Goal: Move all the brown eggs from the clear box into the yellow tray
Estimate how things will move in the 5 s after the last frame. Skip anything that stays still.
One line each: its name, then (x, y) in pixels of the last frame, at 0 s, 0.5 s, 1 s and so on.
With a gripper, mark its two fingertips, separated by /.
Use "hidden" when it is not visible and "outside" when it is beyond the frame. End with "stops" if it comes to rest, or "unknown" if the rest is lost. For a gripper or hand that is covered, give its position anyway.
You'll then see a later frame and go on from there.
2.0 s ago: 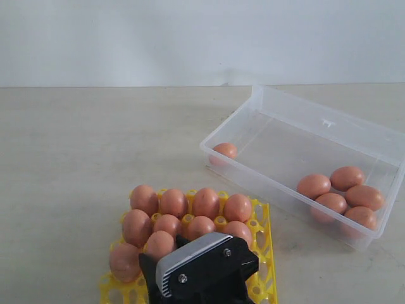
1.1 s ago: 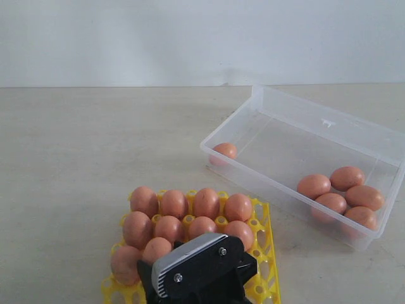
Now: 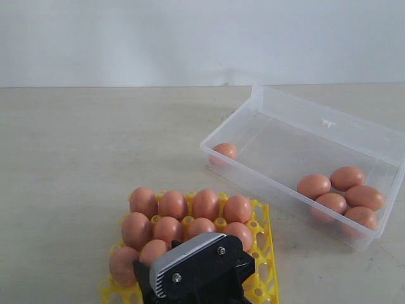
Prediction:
brown egg: (155, 256) (165, 277) (166, 271) stops
robot's right gripper: (136, 266)/(169, 249) (144, 287)/(179, 274) (146, 281)/(180, 267) (148, 282)/(182, 267) (145, 283)/(179, 267) (144, 269)/(179, 251) (143, 276)/(178, 257) (137, 284)/(183, 255) (244, 173)/(258, 170) (362, 48)/(363, 48) (316, 93)/(316, 93)

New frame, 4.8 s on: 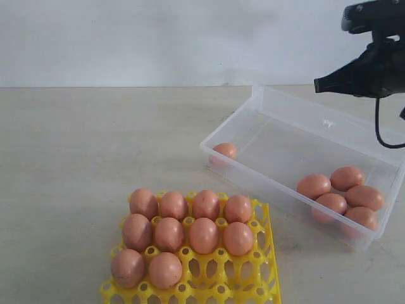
brown egg: (223, 154) (223, 154) (223, 154) (223, 154) (223, 154) (223, 153) (225, 152) (226, 150) stops
robot's right gripper: (352, 80)/(352, 80) (232, 102)/(232, 102) (304, 145)/(304, 145) (245, 122)/(269, 119) (229, 129)/(244, 127) (215, 149)/(229, 144) (243, 146)/(256, 136) (224, 141)/(255, 129) (216, 143)/(241, 140) (212, 149)/(235, 150) (214, 148)/(233, 149)

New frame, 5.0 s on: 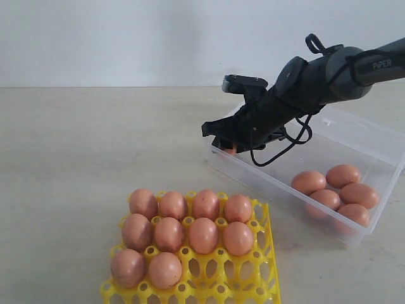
brown egg: (165, 270) (165, 270) (165, 270) (165, 270) (165, 269) (165, 268) (166, 266) (169, 264) (172, 263) stops
brown egg: (229, 148) (247, 70) (248, 45) (196, 198) (194, 217) (192, 237) (194, 247) (198, 249) (203, 252) (205, 255) (206, 257)
yellow egg tray: (194, 256) (194, 256) (194, 256) (194, 256) (194, 255) (195, 254) (196, 253) (198, 251) stops
robot's right gripper: (214, 148)/(233, 149) (281, 72)/(306, 73) (218, 58)/(241, 51) (174, 217)/(194, 194) (176, 246)/(196, 225) (171, 259)/(193, 234) (177, 265)/(198, 241) (187, 272)/(207, 248) (186, 274)/(212, 245) (194, 196)/(223, 171) (292, 63)/(309, 62)

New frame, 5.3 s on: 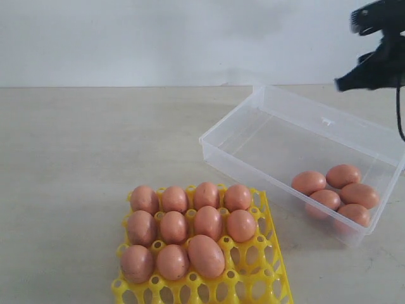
robot's right gripper: (371, 61)/(392, 53) outside (348, 141)/(350, 139) (301, 138)/(320, 101) (306, 162)/(316, 144) (305, 170)/(317, 147) (304, 188)/(309, 165) (306, 191)/(310, 167) (301, 184)/(305, 160) (296, 182)/(305, 159) (292, 189)/(303, 172)

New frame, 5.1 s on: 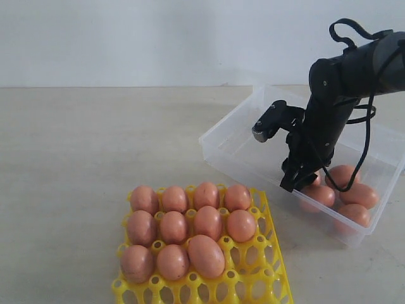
brown egg: (306, 179) hidden hidden (258, 135) (261, 225) (254, 245) (253, 249) (249, 255) stops
robot's right gripper: (292, 189)/(303, 172) (262, 82)/(285, 78) outside (222, 156)/(247, 144) (233, 235)/(256, 220) (228, 249)/(251, 232) (228, 252)/(250, 234) (224, 262)/(246, 242) (225, 245)/(256, 221) (364, 24)/(374, 25) (355, 108)/(361, 106)

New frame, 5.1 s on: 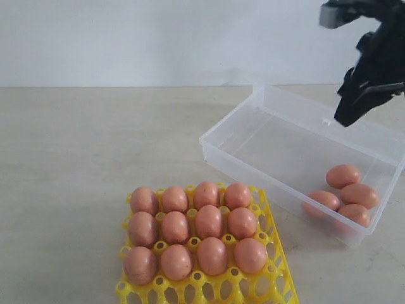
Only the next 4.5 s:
brown egg: (343, 177) (343, 177) (343, 177) (342, 177) (339, 174) (331, 171) (297, 131) (269, 119) (258, 161) (255, 167)
brown egg: (359, 196) (359, 196) (359, 196) (359, 196) (363, 193) (365, 187) (363, 190) (358, 190) (351, 182) (346, 182)
brown egg: (321, 204) (321, 204) (321, 204) (321, 204) (321, 204) (321, 204) (321, 204) (319, 198) (315, 184) (314, 184)
brown egg: (352, 219) (352, 219) (352, 219) (352, 219) (352, 219) (352, 219) (352, 219) (346, 215) (332, 207) (331, 207)
robot's right gripper: (337, 122)/(349, 112) (328, 163)/(337, 134) (341, 174)/(352, 149) (338, 192)/(348, 167) (337, 194)/(346, 168) (334, 187)/(341, 169) (309, 170)/(320, 155) (282, 96)/(282, 96) (296, 99)/(296, 98) (247, 152)/(265, 144)

